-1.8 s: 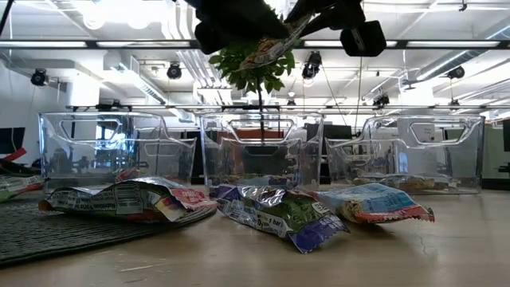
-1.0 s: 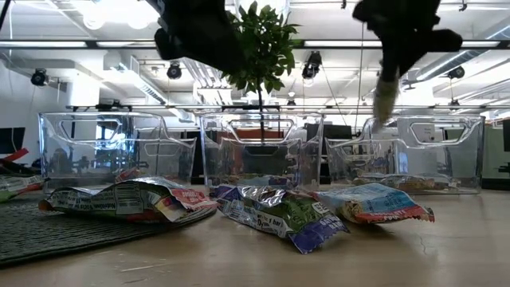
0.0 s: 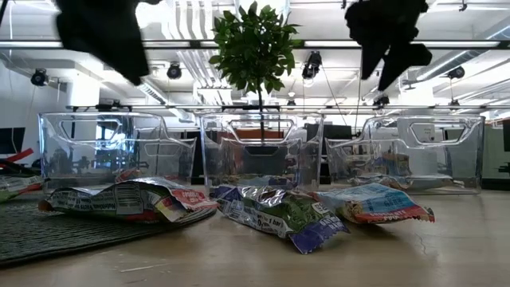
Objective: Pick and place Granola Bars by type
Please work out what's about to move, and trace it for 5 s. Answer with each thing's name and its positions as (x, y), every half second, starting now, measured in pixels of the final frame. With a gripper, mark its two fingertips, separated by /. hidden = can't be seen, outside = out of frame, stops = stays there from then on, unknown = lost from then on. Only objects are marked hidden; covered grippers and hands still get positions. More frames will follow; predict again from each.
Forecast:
green and red granola bar: (13, 188) (13, 188) (13, 188) (13, 188) (13, 188) (13, 188) (21, 189) stops
green and red granola bar: (129, 200) (129, 200) (129, 200) (129, 200) (129, 200) (129, 200) (155, 199) (157, 199) stops
dark woven placemat: (76, 225) (76, 225) (76, 225) (76, 225) (76, 225) (76, 225) (87, 226) stops
robot's left gripper: (141, 80)/(147, 71) outside/(2, 87) outside outside outside outside outside outside outside outside outside
robot's right gripper: (365, 82)/(380, 92) (362, 71)/(376, 85) (354, 72)/(371, 85) (353, 73)/(370, 87) (352, 79)/(369, 92) (350, 91)/(367, 102) (350, 91)/(366, 102) (347, 91)/(362, 101) (334, 68)/(349, 82) outside outside/(224, 7)

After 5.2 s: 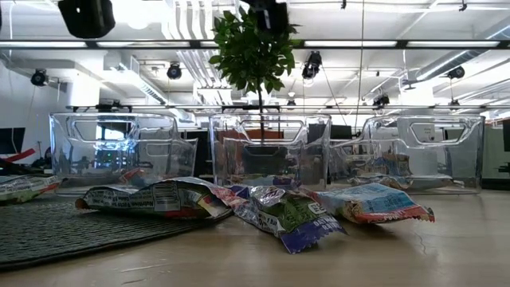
blue and tan granola bar: hidden hidden hidden hidden hidden hidden hidden (343, 73) (368, 131) (384, 167) (384, 167)
robot's left gripper: outside outside outside outside outside outside outside (133, 34)/(133, 0) (134, 36)/(135, 4) (104, 52)/(106, 18) outside
robot's right gripper: outside outside outside outside outside outside outside/(188, 14) (315, 70)/(323, 73) (377, 119)/(388, 121) (351, 96)/(366, 104) (346, 76)/(362, 87)

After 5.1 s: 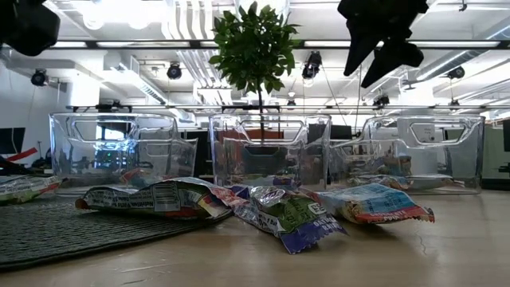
green and purple granola bar: hidden hidden hidden hidden hidden hidden (67, 57) (231, 83) (269, 133) (290, 176) (292, 177)
robot's left gripper: outside outside outside outside outside outside (70, 54)/(81, 45) (231, 79)/(237, 72) (266, 114)/(274, 105) (229, 48)/(237, 24) outside
robot's right gripper: (346, 76)/(362, 87) (351, 73)/(364, 86) (343, 55)/(353, 73) (342, 56)/(352, 74) (343, 58)/(353, 75) (343, 63)/(354, 80) (331, 55)/(343, 73) (340, 28)/(352, 50) (346, 40)/(359, 59) (355, 41)/(363, 63) (354, 80)/(371, 104)

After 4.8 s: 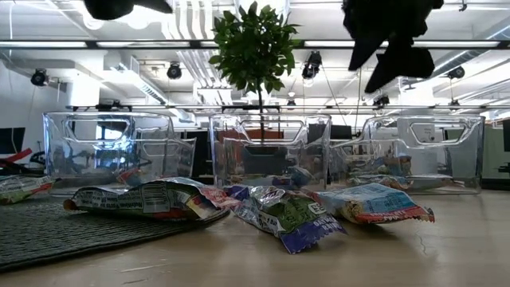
green and purple granola bar: (285, 216) (285, 216) (285, 216) (285, 216) (313, 182) (267, 89) (269, 160) (273, 183) stops
robot's left gripper: (171, 8)/outside outside outside outside outside outside outside outside outside outside outside
robot's right gripper: (352, 71)/(366, 91) (328, 63)/(356, 93) (255, 118)/(301, 139) (227, 195)/(280, 202) (275, 219)/(299, 218) (240, 34)/(246, 38) (254, 104)/(270, 110) (270, 56)/(288, 65) (316, 63)/(326, 67) stops

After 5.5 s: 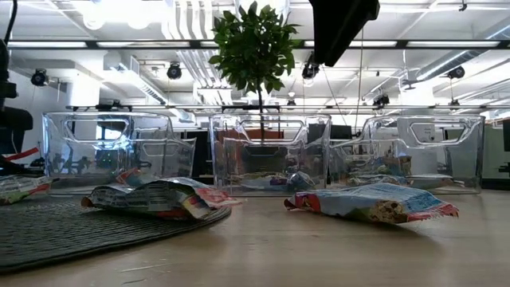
green and red granola bar: hidden hidden (103, 60) (122, 136) (134, 182) stops
green and red granola bar: (16, 189) (11, 189) (6, 189) stops
robot's left gripper: outside outside (112, 66)/(117, 60) (132, 116)/(145, 106) (132, 51)/(144, 29) (42, 17)/outside outside/(21, 133) outside outside/(13, 150) outside/(2, 178) outside
robot's right gripper: (320, 64)/(329, 67) (318, 65)/(326, 67) (305, 62)/(319, 64) (304, 60)/(316, 62) (289, 62)/(299, 65) (269, 60)/(280, 66) (270, 62)/(280, 67) (271, 62)/(281, 67) (270, 63)/(280, 67) (275, 72)/(285, 75) (275, 72)/(285, 75)

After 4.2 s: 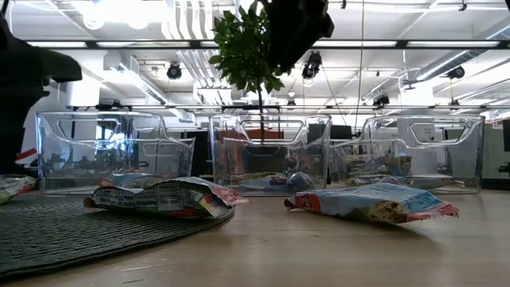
green and red granola bar: (6, 189) (5, 189) (4, 189) (25, 144) (51, 88) (78, 33) (111, 78) (126, 140) (131, 178) (130, 183) (130, 183)
green and red granola bar: (164, 198) (164, 198) (164, 198) (171, 197) (179, 197) (187, 197) stops
dark woven placemat: (91, 230) (91, 230) (91, 230) (94, 230) (98, 232) (101, 233) stops
robot's left gripper: outside/(2, 167) outside/(2, 184) outside outside outside (80, 34)/(84, 31) (124, 77)/(128, 76) (134, 123)/(142, 119) (144, 80)/(158, 69) outside outside
robot's right gripper: (272, 67)/(283, 71) (275, 72)/(285, 75) (275, 72)/(285, 75) (275, 72)/(285, 76) (274, 51)/(285, 57) (273, 48)/(284, 54) (274, 36)/(286, 44) (281, 26)/(293, 36) (284, 29)/(296, 40) (247, 44)/(255, 65) (205, 116)/(218, 132)

